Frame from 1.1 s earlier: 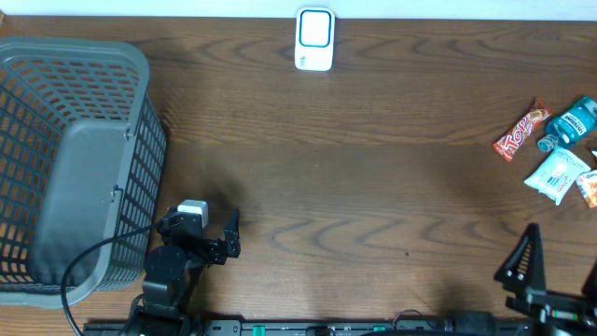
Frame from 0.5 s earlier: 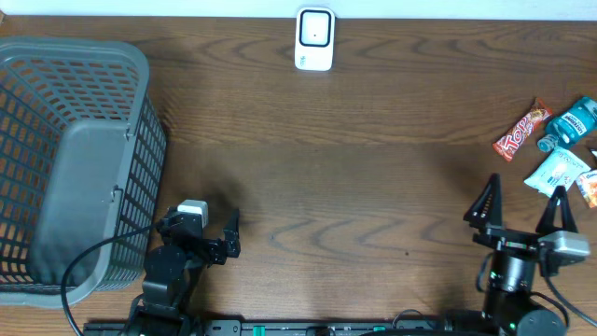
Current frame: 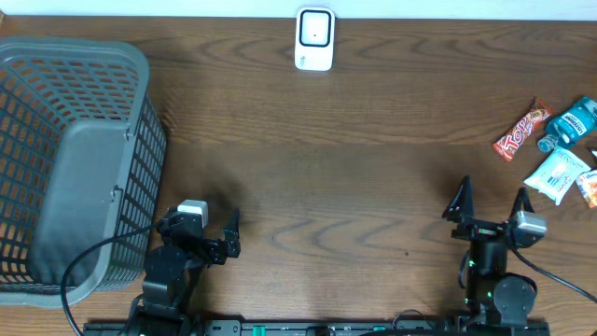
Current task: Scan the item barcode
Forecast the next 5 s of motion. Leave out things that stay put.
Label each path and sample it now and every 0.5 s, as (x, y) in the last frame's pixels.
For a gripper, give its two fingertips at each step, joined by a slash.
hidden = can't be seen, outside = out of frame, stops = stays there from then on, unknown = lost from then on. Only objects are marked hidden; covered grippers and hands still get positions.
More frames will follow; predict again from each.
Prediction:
robot's left gripper: (191, 203)/(236, 210) (191, 203)/(236, 210) (191, 203)/(236, 210) (189, 201)/(234, 207) (177, 188)/(226, 196) (176, 188)/(225, 196) (165, 188)/(215, 193) stops
robot's right gripper: (467, 178)/(518, 188) (455, 186)/(503, 196) stops

